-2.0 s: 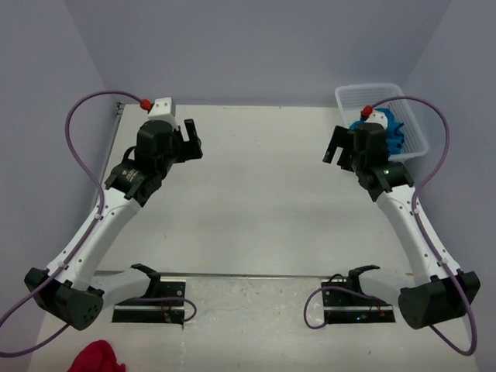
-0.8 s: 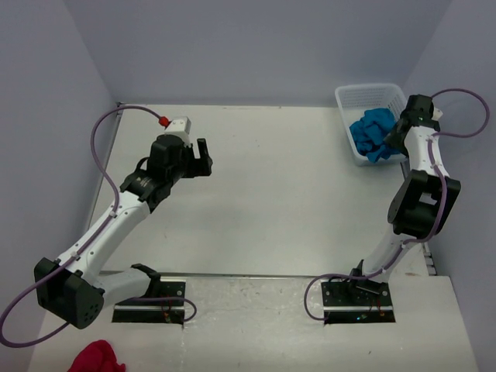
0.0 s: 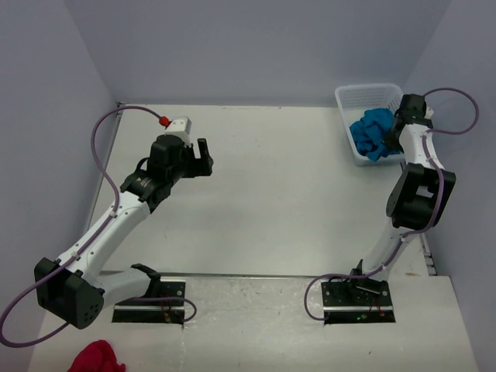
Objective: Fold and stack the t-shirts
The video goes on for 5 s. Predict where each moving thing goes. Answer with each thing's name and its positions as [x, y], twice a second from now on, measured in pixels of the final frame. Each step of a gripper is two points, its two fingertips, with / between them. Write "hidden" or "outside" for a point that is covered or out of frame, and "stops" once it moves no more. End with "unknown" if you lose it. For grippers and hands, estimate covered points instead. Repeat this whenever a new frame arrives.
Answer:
blue t-shirt: [375, 135] [363, 132] [373, 88] [356, 117] [348, 125] [302, 151] [266, 170] stops
robot's left gripper: [188, 161]/[212, 161] [186, 162]/[210, 161] [168, 164]/[193, 158] [157, 156]/[183, 149] [139, 132]/[168, 123] [123, 139]/[154, 128] [152, 146]/[178, 140] [183, 163]/[200, 161] [182, 175]/[201, 173] stops
robot's right gripper: [391, 148]/[391, 148] [367, 104]/[367, 104] [395, 5]/[395, 5] [427, 4]/[427, 4] [400, 35]/[400, 35] [208, 118]/[230, 101] [315, 133]/[332, 131] [294, 171]/[304, 171] [297, 197]/[312, 197] [286, 205]/[301, 203] [294, 205]/[295, 205]

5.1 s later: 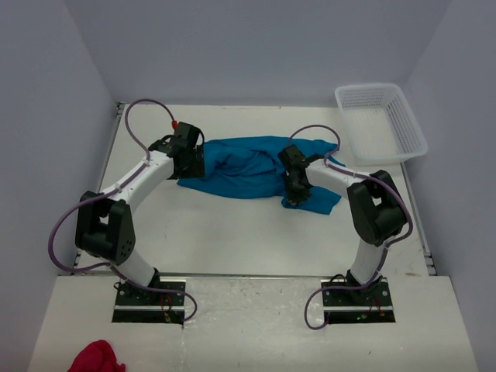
blue t-shirt: [266, 170] [264, 169] [261, 166] [261, 166] [261, 166] [260, 165] stops
robot's left gripper: [179, 177]/[199, 176] [180, 179]/[199, 179] [181, 178]/[200, 177] [188, 179]/[206, 178] [190, 178]/[208, 177] stops
robot's right gripper: [295, 205]/[295, 205] [296, 194]/[296, 194] [275, 134]/[298, 130] [301, 188]/[314, 186] [289, 190]/[300, 187] [300, 183]/[300, 183] [315, 160]/[315, 160] [311, 147]/[326, 145] [309, 169]/[318, 168] [309, 167]/[318, 165] [311, 161]/[317, 160]

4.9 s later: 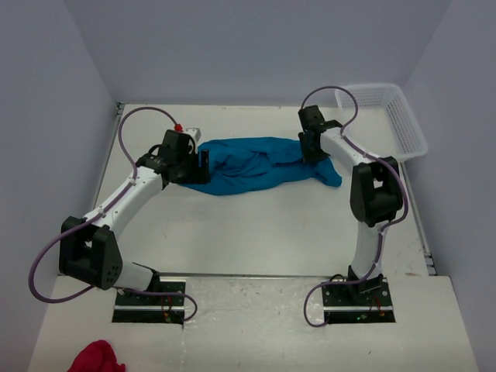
blue t-shirt: [257, 164] [257, 164] [257, 164] [257, 164] [257, 164] [257, 164] [257, 164] [257, 164] [257, 164] [254, 158] [238, 136]
robot's left gripper: [192, 179]/[210, 179] [178, 178]/[200, 176] [161, 186]/[182, 180] [168, 193]/[185, 188] [172, 188]/[186, 183] [175, 185]/[188, 181] [175, 184]/[183, 181] [176, 183]/[180, 182] [178, 181]/[178, 181] [168, 137]/[168, 137] [146, 91]/[146, 91]
robot's right gripper: [311, 162]/[317, 160] [314, 159]/[314, 159] [313, 162]/[313, 162] [308, 163]/[308, 163] [308, 164]/[308, 164] [307, 166]/[307, 166] [307, 165]/[307, 165] [308, 166]/[308, 166] [308, 167]/[308, 167] [320, 145]/[320, 145] [365, 84]/[365, 84]

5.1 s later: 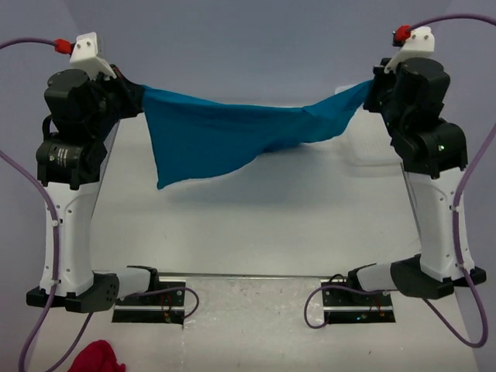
blue t-shirt: [236, 133] [280, 155] [294, 213] [272, 213] [285, 191] [285, 205] [282, 205] [279, 219] [258, 236] [244, 226] [239, 206]
robot's left gripper: [143, 87]/[143, 87] [125, 83]/[125, 83] [115, 91]/[115, 91] [118, 88]/[118, 88] [110, 95]/[110, 95] [112, 92]/[112, 92] [113, 89]/[113, 89] [91, 111]/[91, 111] [91, 105]/[91, 105] [177, 137]/[177, 137] [171, 144]/[171, 144]
robot's right gripper: [374, 83]/[374, 83] [452, 98]/[452, 98] [489, 163]/[489, 163] [440, 139]/[440, 139] [461, 151]/[461, 151] [459, 156]/[459, 156] [454, 152]/[454, 152] [481, 212]/[481, 212] [437, 189]/[437, 189] [303, 111]/[303, 111] [291, 126]/[291, 126]

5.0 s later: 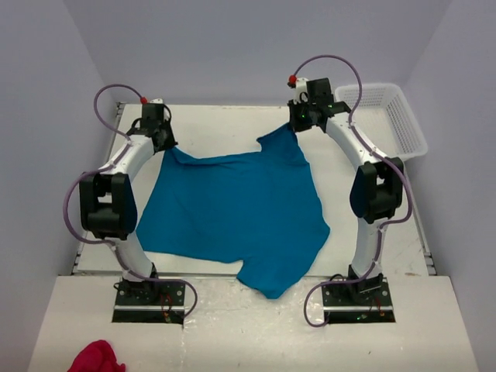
blue t-shirt: [239, 208] [237, 190] [237, 188] [237, 193] [236, 197] [236, 199] [236, 200] [236, 200] stops
robot's left gripper: [171, 144]/[171, 144] [157, 127]/[157, 127] [161, 131]/[161, 131] [160, 136]/[160, 136] [160, 151]/[160, 151] [156, 152]/[156, 152] [154, 160]/[154, 160] [154, 167]/[154, 167] [154, 168]/[154, 168] [146, 175]/[161, 167] [161, 150]/[173, 143]
robot's right gripper: [290, 128]/[290, 128] [300, 100]/[300, 100] [296, 113]/[296, 113] [298, 129]/[298, 129] [298, 160]/[298, 160] [309, 165]/[309, 165] [306, 179]/[306, 179] [307, 186]/[307, 186] [311, 189]/[311, 189] [311, 199]/[311, 199] [304, 198]/[322, 197]

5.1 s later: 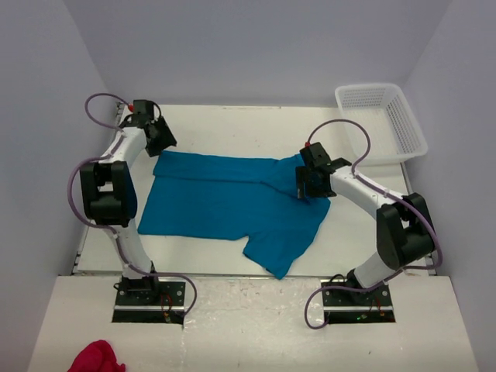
robot's left gripper: [163, 152]/[175, 145] [174, 158]/[178, 156] [175, 158]/[177, 157] [174, 158]/[176, 157] [174, 159]/[176, 158] [175, 160]/[176, 160] [227, 154]/[227, 154] [270, 168]/[270, 168] stops
robot's right gripper: [303, 197]/[323, 195] [281, 163]/[281, 163] [281, 171]/[281, 171] [282, 179]/[282, 179] [276, 204]/[276, 204] [294, 192]/[294, 192] [299, 182]/[299, 182] [310, 165]/[318, 166] [310, 157]/[317, 158] [313, 164]/[316, 164] [318, 165]/[318, 165]

